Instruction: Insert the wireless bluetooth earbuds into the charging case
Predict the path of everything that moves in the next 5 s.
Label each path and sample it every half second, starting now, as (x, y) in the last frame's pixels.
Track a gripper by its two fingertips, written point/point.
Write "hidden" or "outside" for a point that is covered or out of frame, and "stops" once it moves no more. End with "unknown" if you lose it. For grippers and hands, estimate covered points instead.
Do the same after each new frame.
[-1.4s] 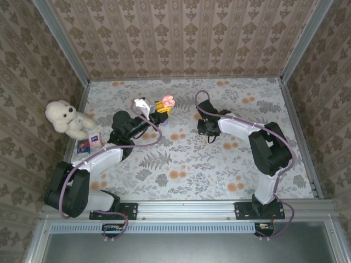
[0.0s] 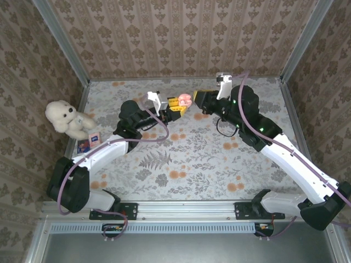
pink earbud charging case: (185, 100) (185, 101) (185, 101) (185, 101) (185, 101) (185, 101) (185, 101) (186, 101) (186, 101) (189, 108) (192, 107)
robot's left gripper: (184, 103)/(185, 107) (185, 104)/(186, 107) (185, 105)/(187, 108) (185, 105)/(187, 108) (185, 105)/(187, 108) (185, 105)/(186, 108) (185, 104)/(186, 108) (185, 104)/(186, 107) (185, 104)/(186, 107) (188, 109)/(189, 113) (190, 109)/(192, 111)
robot's right gripper: (195, 92)/(199, 92) (190, 97)/(193, 97) (188, 97)/(192, 96) (187, 98)/(191, 97) (187, 99)/(191, 98) (185, 100)/(189, 99) (181, 99)/(193, 97) (190, 88)/(203, 89) (185, 84)/(195, 85) (197, 103)/(206, 103) (210, 119)/(221, 123)

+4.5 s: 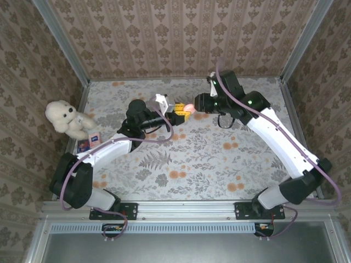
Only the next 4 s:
pink earbud charging case: (189, 108) (192, 107) (192, 121) hidden (188, 127) stops
robot's left gripper: (188, 109)/(189, 112) (190, 109)/(192, 111) (190, 124)/(192, 124) (184, 128)/(188, 127) (175, 124)/(188, 123) (151, 97)/(169, 100) (105, 117)/(126, 118) (103, 127)/(122, 126) (107, 123)/(126, 123)
robot's right gripper: (197, 103)/(206, 103) (210, 120)/(221, 123) (211, 123)/(222, 127) (212, 122)/(223, 126) (213, 117)/(228, 124) (233, 109)/(253, 116) (247, 120)/(267, 125) (241, 125)/(261, 127) (236, 121)/(255, 122)

